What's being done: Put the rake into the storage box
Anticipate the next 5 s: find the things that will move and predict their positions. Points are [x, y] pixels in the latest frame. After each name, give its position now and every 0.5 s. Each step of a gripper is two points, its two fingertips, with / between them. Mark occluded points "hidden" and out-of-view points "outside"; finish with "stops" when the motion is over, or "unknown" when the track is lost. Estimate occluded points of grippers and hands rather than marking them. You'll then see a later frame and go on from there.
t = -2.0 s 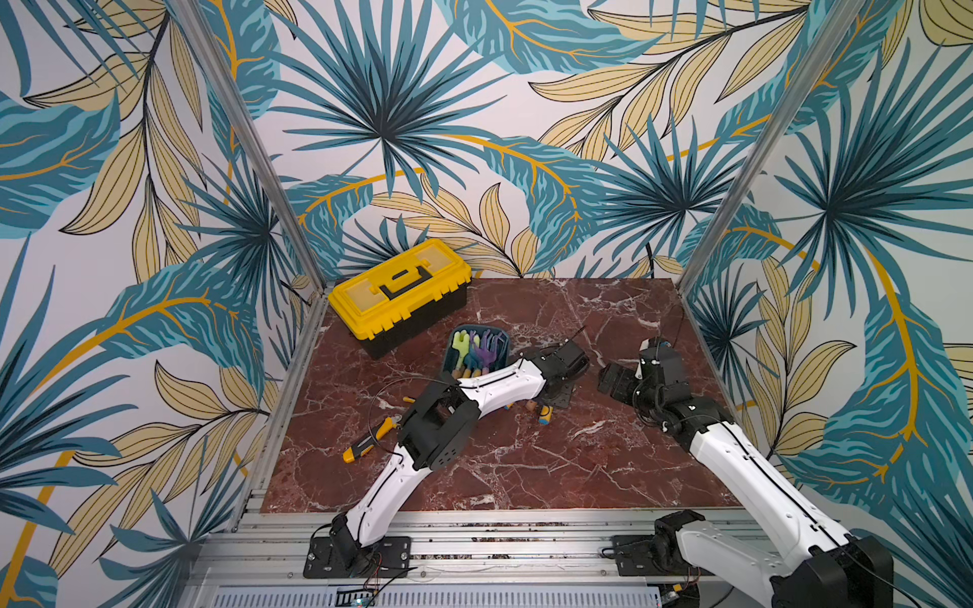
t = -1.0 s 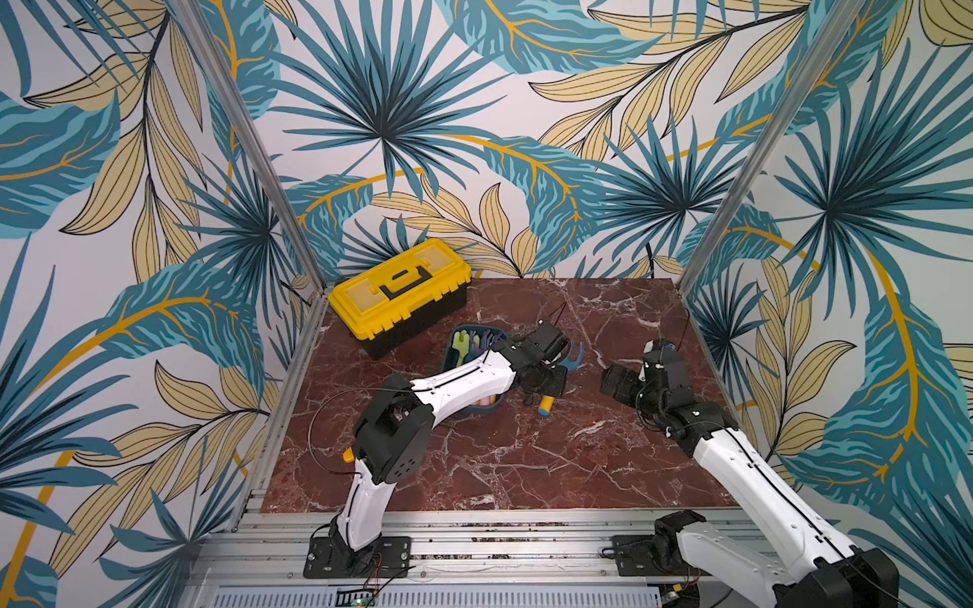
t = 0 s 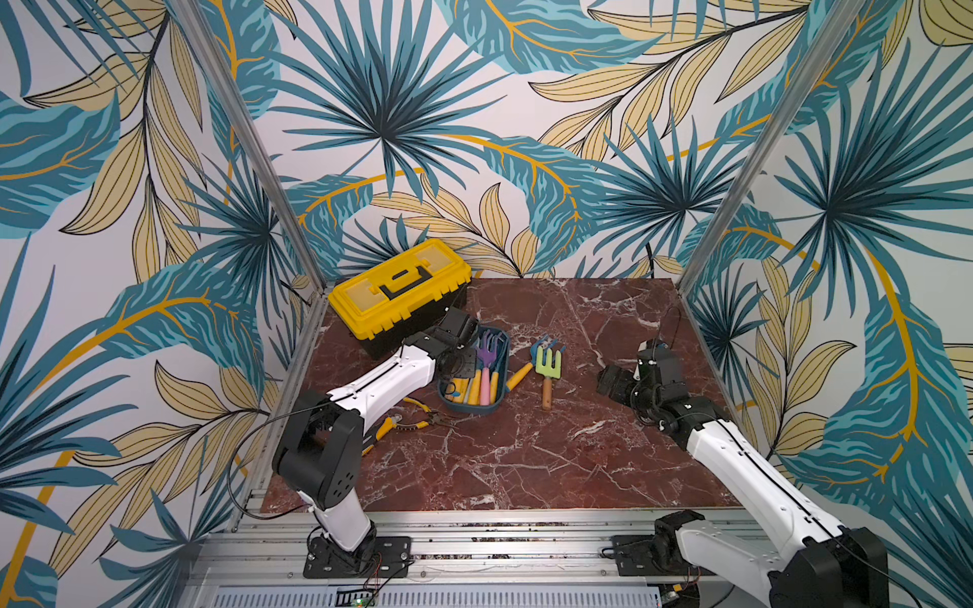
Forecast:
robot's left gripper: [456, 365]/[465, 365] [459, 367]/[467, 368] [462, 363]/[471, 364] [459, 374]/[468, 375] [450, 371]/[471, 373] [453, 377]/[468, 378] [456, 384]/[466, 385] [453, 373]/[462, 374] [456, 375]/[465, 376] stops

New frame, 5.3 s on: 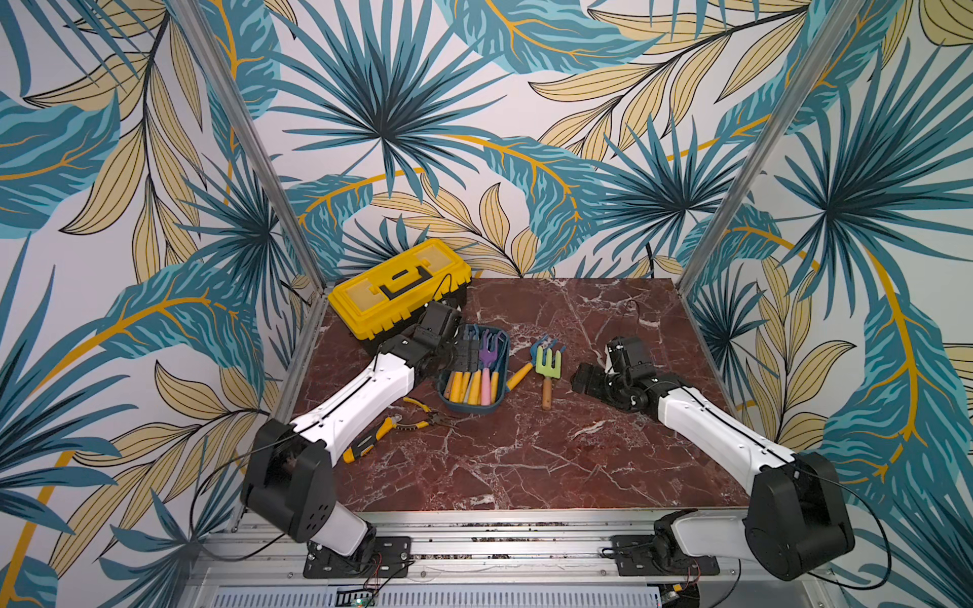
green fork with wooden handle: [547, 374] [547, 374] [547, 374] [549, 375] [543, 369] [497, 364] [487, 368] stops
robot's left gripper: [442, 352]/[476, 355] [418, 374]/[458, 375] [413, 366]/[453, 365] stops
robot's right gripper: [572, 380]/[605, 393] [548, 384]/[576, 390] [539, 386]/[563, 391] [543, 384]/[554, 386] [541, 375]/[550, 377] [493, 369]/[502, 371] [481, 374]/[491, 376] [476, 370]/[491, 373] [520, 352]/[543, 360] [524, 362]/[545, 373] [524, 363]/[538, 371]

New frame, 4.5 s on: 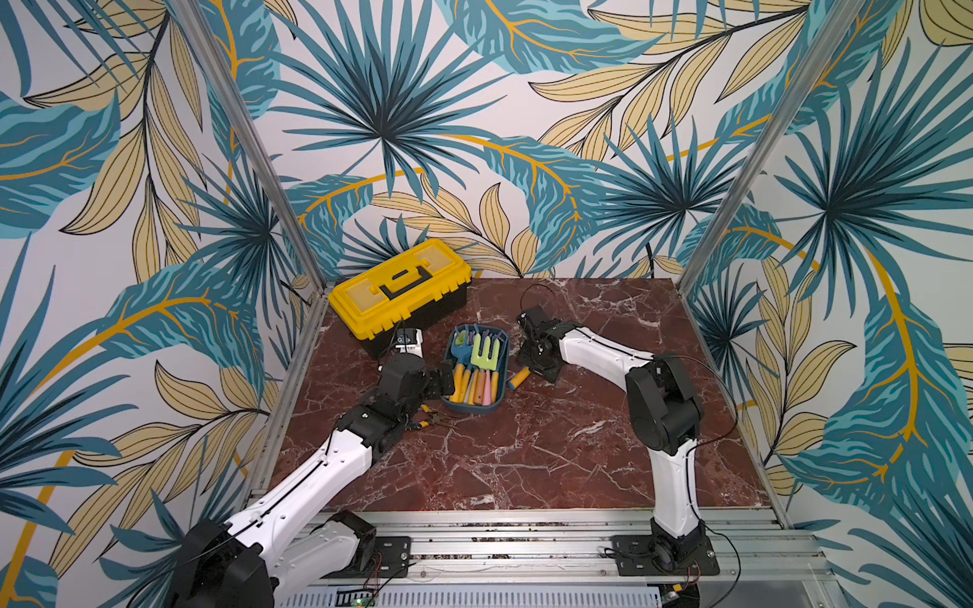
blue rake with yellow handle: [534, 362] [534, 362] [547, 364] [541, 346] [486, 349] [465, 350] [465, 359] stops
robot's left gripper: [410, 364]/[450, 363] [410, 364]/[450, 363] [410, 364]/[450, 363] [407, 365]/[447, 364] [394, 367]/[435, 360] [390, 368]/[429, 358] [389, 368]/[428, 357] [391, 369]/[430, 359] [397, 373]/[435, 363] stops
robot's right gripper: [523, 362]/[544, 373] [524, 363]/[538, 371] [546, 370]/[553, 373] [537, 346]/[545, 350] [479, 353]/[487, 356] [461, 355]/[469, 356] [460, 361]/[471, 363] [461, 353]/[479, 357] [505, 349]/[537, 360] [488, 353]/[514, 364] [485, 347]/[506, 357]

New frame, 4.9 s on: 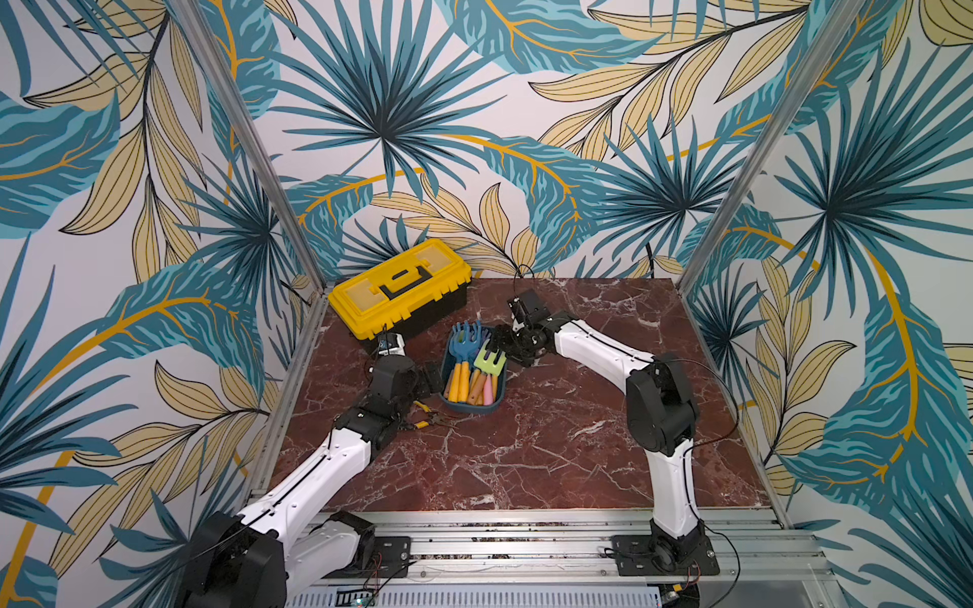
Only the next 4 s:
robot's left gripper: [398, 373]/[436, 364] [399, 373]/[437, 364] [399, 373]/[437, 365] [368, 376]/[409, 364] [347, 382]/[390, 372] [348, 371]/[389, 366] [359, 361]/[398, 359] stops
robot's right gripper: [486, 347]/[507, 358] [484, 348]/[504, 358] [502, 342]/[535, 354] [567, 349]/[609, 350] [611, 356]/[652, 363] [629, 345]/[668, 358] [620, 355]/[658, 363] [611, 359]/[649, 364] [611, 358]/[649, 362]

